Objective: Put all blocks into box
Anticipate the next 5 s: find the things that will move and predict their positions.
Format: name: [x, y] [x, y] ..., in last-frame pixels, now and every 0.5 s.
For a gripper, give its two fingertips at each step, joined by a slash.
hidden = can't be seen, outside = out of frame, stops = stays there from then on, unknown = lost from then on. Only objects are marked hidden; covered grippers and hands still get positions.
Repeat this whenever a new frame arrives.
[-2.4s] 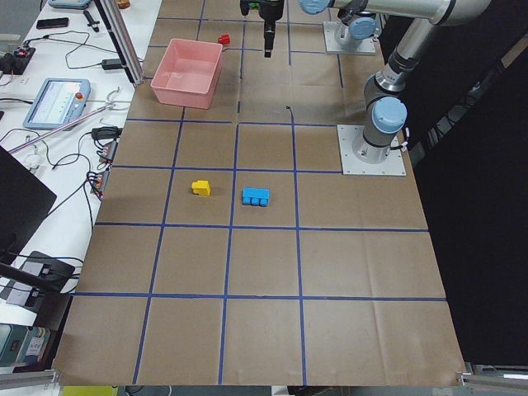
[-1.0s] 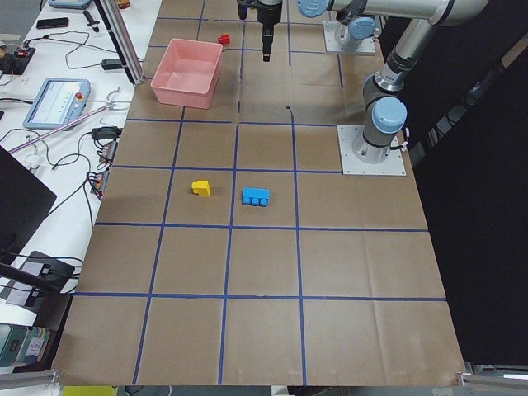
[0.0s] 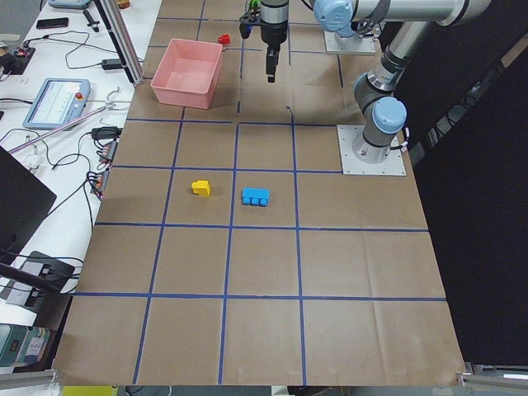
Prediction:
blue block: [256, 196] [256, 196] [256, 196] [256, 196] [255, 196] [253, 195] [252, 195] [252, 195] [251, 194] [249, 193] [242, 182]
robot's left gripper: [271, 85]/[274, 68] [272, 136]/[275, 114] [259, 179]/[262, 156] [251, 201]/[254, 178] [252, 208]/[253, 187] [249, 209]/[250, 188] [246, 206]/[248, 185] [247, 206]/[248, 185] [249, 205]/[250, 186] [249, 203]/[249, 189] [239, 193]/[240, 179]
robot's right gripper: outside outside outside outside [258, 4]/outside [257, 6]/outside [257, 6]/outside [257, 5]/outside [255, 2]/outside outside outside

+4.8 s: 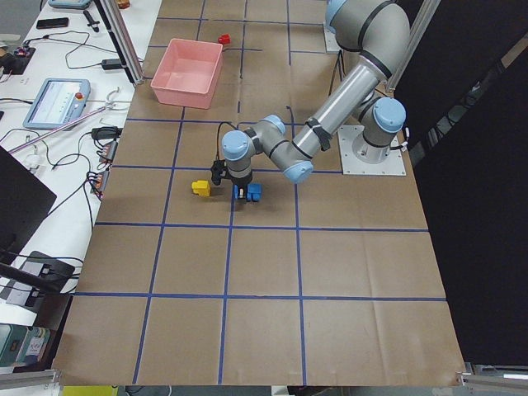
blue block: [248, 192] [233, 167] [213, 113] [198, 90] [186, 86] [177, 83] stops
green block: hidden hidden hidden hidden hidden hidden hidden hidden [203, 44] [204, 64] [204, 68]
robot's left gripper: [245, 200]/[246, 186] [230, 176]/[230, 162] [212, 122]/[210, 109] [189, 81]/[184, 69] [174, 71]/[169, 59] [182, 75]/[173, 57] [184, 82]/[177, 64] [189, 118]/[187, 99] [200, 174]/[204, 153] [206, 196]/[211, 175] [203, 194]/[206, 173]
robot's right gripper: outside outside outside outside outside outside outside [208, 21]/[212, 15] [199, 52]/[204, 46] [197, 55]/[203, 45] [198, 39]/[205, 29]

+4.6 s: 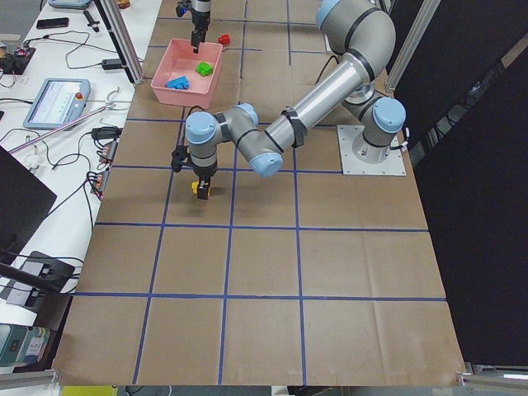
yellow block: [201, 188] [201, 188] [201, 188] [199, 185] [195, 181] [188, 142] [180, 99] [174, 63] hidden hidden hidden
robot's left gripper: [205, 197]/[210, 176] [203, 192]/[205, 171] [205, 194]/[207, 173] [205, 195]/[206, 179] [201, 186]/[202, 178] [189, 133]/[187, 126] [184, 77]/[182, 70] [181, 65]/[178, 58] [185, 76]/[180, 60] [190, 80]/[187, 63] [198, 72]/[198, 56]
robot's right gripper: [196, 53]/[203, 43] [201, 32]/[207, 22] [211, 11]/[215, 0] [223, 12]/[224, 1] [226, 24]/[224, 14] [222, 38]/[219, 28] [221, 44]/[218, 33] [222, 47]/[221, 38] [221, 45]/[221, 41] [218, 40]/[217, 36] [208, 20]/[208, 16]

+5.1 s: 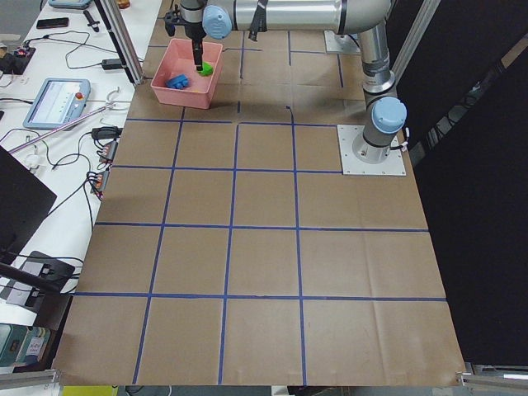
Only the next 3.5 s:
red block: hidden hidden hidden [192, 51] [184, 61] [180, 66] stops
robot's left gripper: [201, 70]/[201, 54] [219, 65]/[221, 49] [250, 59]/[251, 44] [269, 65]/[270, 49] [266, 63]/[267, 47] stops
robot's right gripper: [206, 13]/[206, 10] [194, 9]/[195, 5] [186, 35]/[189, 32] [188, 51]/[191, 46] [188, 38]/[194, 28] [206, 4]/outside outside outside

